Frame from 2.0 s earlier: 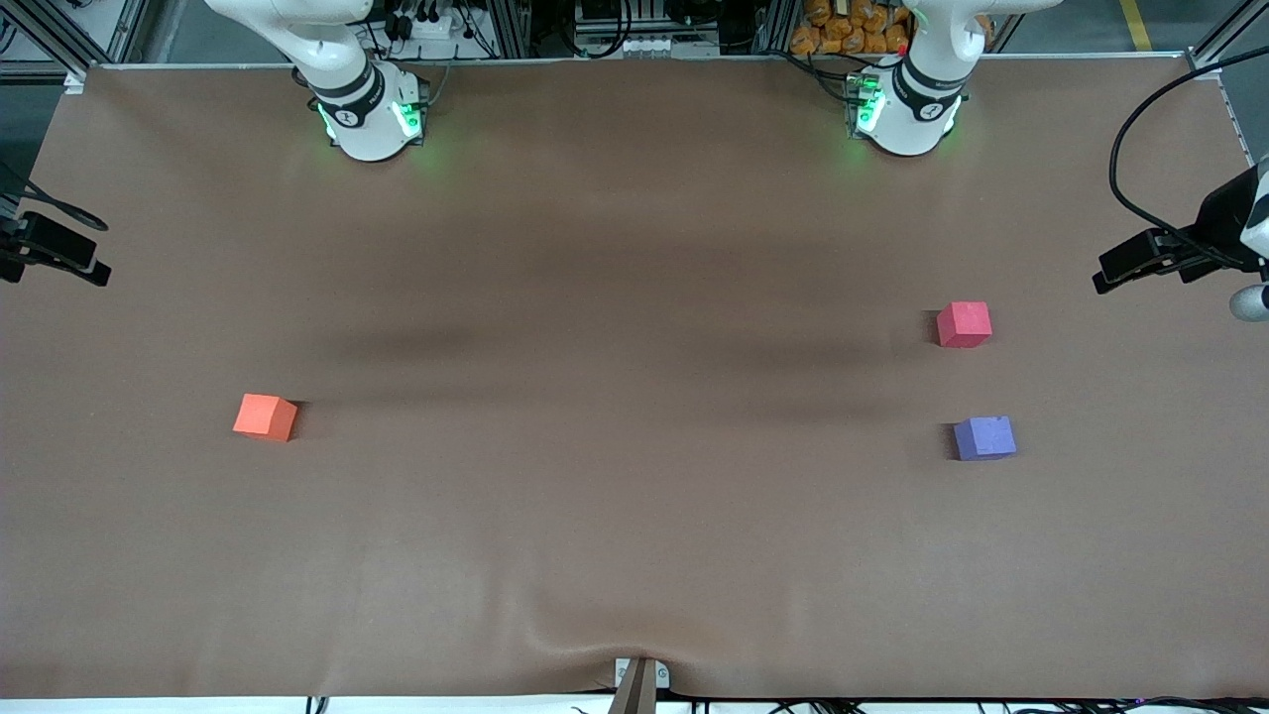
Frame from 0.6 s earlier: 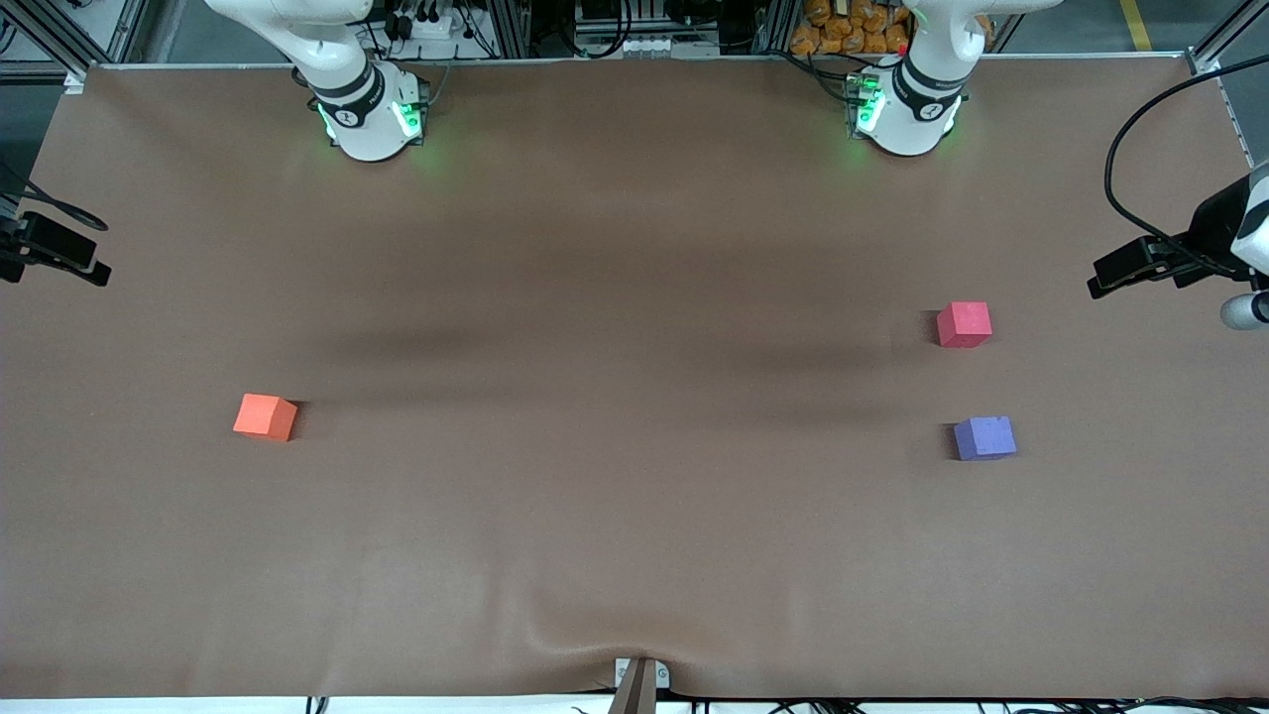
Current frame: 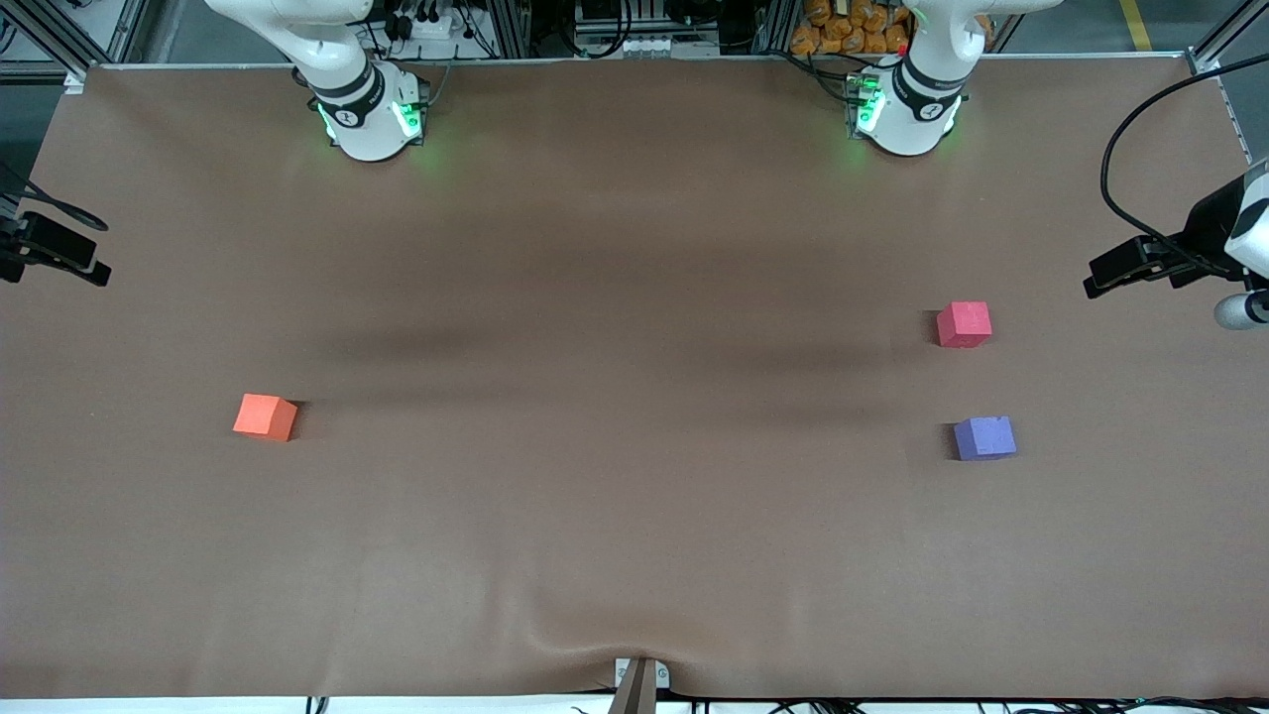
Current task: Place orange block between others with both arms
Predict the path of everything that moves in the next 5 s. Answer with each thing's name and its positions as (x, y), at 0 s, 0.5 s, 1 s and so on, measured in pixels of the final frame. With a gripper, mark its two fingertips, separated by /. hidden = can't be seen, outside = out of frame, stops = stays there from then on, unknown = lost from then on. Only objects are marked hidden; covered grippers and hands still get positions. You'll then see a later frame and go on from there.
robot's right gripper: (24, 275)/(104, 278) (24, 275)/(104, 278) (40, 297)/(118, 300) (68, 366)/(135, 374) (144, 383)/(202, 390) (186, 386)/(240, 393) (199, 395)/(252, 401) (214, 410)/(266, 415) (221, 414)/(273, 419) (233, 412)/(280, 416) (250, 416)/(279, 420)

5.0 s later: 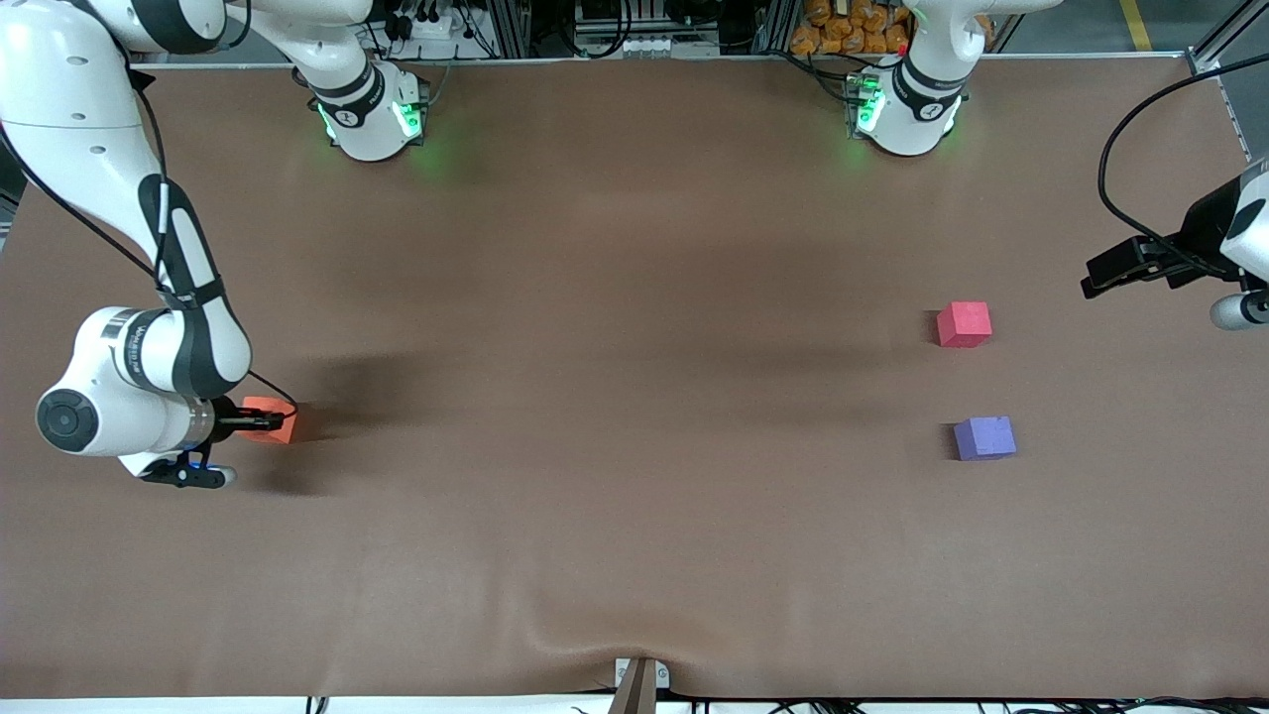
orange block: (266, 418) (369, 436) (539, 396) (598, 376) (599, 367) stops
robot's left gripper: (1088, 292)/(1166, 281) (1088, 292)/(1166, 281) (1088, 292)/(1165, 281) (1088, 292)/(1165, 281) (1087, 292)/(1164, 282) (1083, 293)/(1160, 283) (1039, 297)/(1116, 292) (909, 313)/(983, 309) (778, 361)/(845, 357) (697, 388)/(759, 380) (649, 404)/(707, 396)
robot's right gripper: (249, 416)/(279, 419) (368, 438)/(396, 441) (557, 387)/(585, 389) (584, 360)/(615, 362) (567, 356)/(619, 361) (444, 408)/(502, 406) (248, 446)/(304, 428) (223, 455)/(279, 436) (160, 417)/(222, 399) (37, 310)/(118, 292) (7, 328)/(97, 310)

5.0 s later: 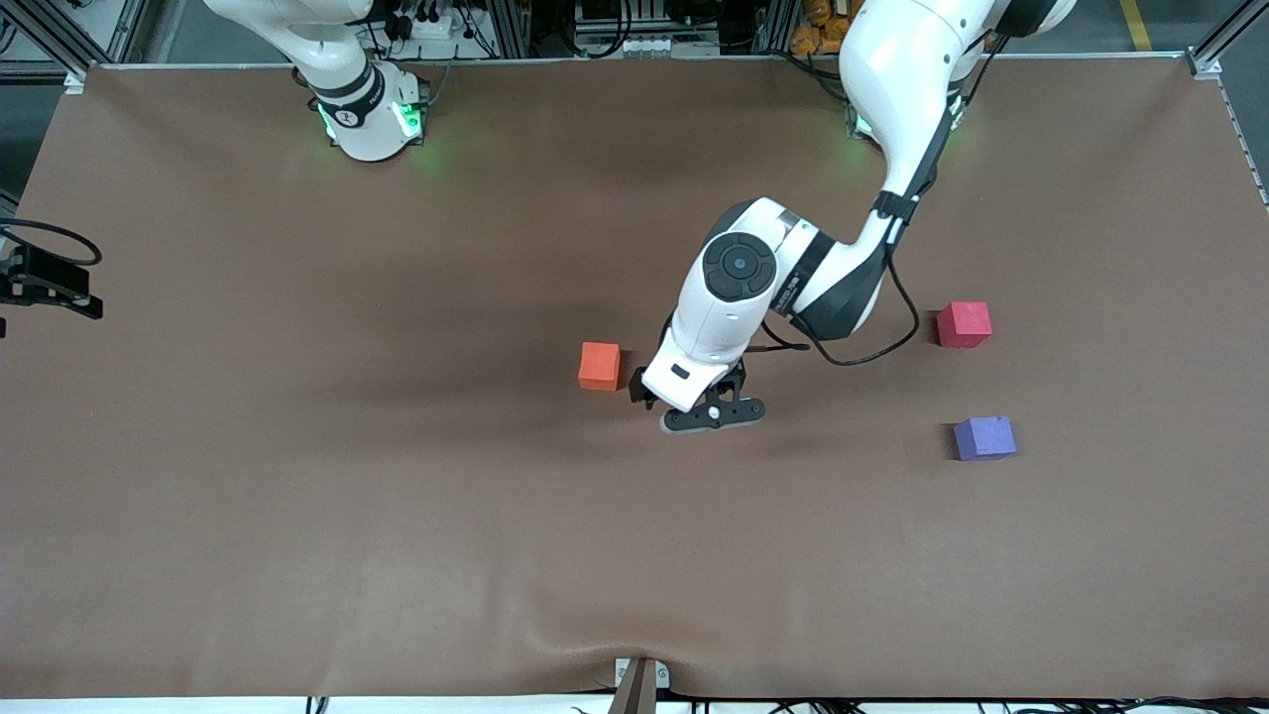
orange block: (599, 365) (599, 365) (599, 365) (599, 365) (599, 365) (599, 365) (614, 383) (665, 405) (745, 402) (846, 388) (956, 376)
robot's left gripper: (650, 403)/(707, 396) (624, 407)/(680, 400) (584, 372)/(639, 366) (585, 363)/(637, 359) (582, 363)/(634, 360) (575, 355)/(626, 355) (591, 367)/(622, 369) (643, 397)/(674, 394) (724, 400)/(757, 394) (826, 384)/(860, 378) (942, 374)/(977, 371)
robot's right gripper: (8, 328)/(97, 310) (19, 295)/(95, 275) (43, 255)/(120, 236) (76, 200)/(159, 194) (17, 186)/(104, 185) (90, 230)/(171, 241) (82, 254)/(155, 279) (79, 258)/(158, 272) (83, 268)/(165, 275) (77, 273)/(161, 278) (75, 275)/(159, 280)

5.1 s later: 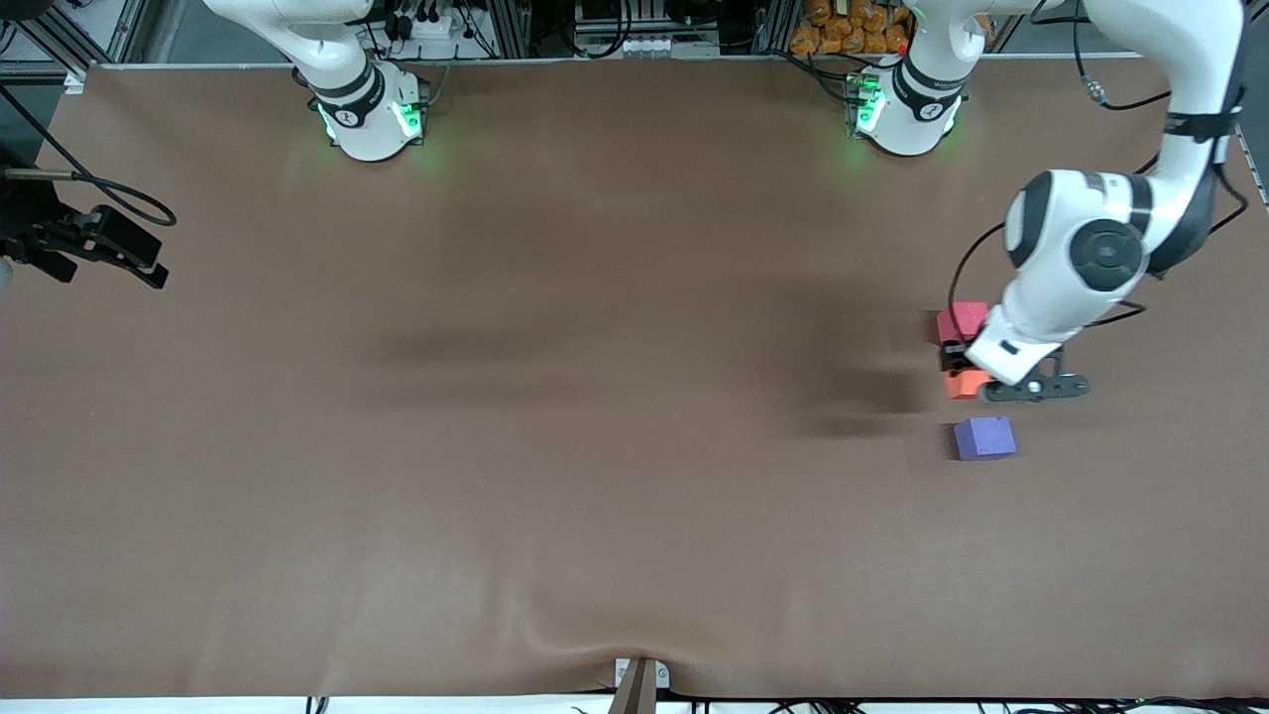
robot's left gripper: (953, 372)/(988, 369) (977, 368)/(1011, 366) (978, 369)/(1011, 367) (964, 373)/(995, 372) (951, 376)/(981, 375) (954, 375)/(984, 374) (954, 385)/(1006, 383) (996, 389)/(1060, 389) (1024, 383)/(1098, 383) (1049, 370)/(1131, 371) (1099, 263)/(1186, 261)
robot's right gripper: (76, 275)/(160, 280) (89, 277)/(174, 280) (72, 250)/(155, 256) (44, 240)/(128, 249) (17, 233)/(100, 246) outside/(77, 241) (23, 240)/(108, 250) (51, 245)/(136, 248) stops

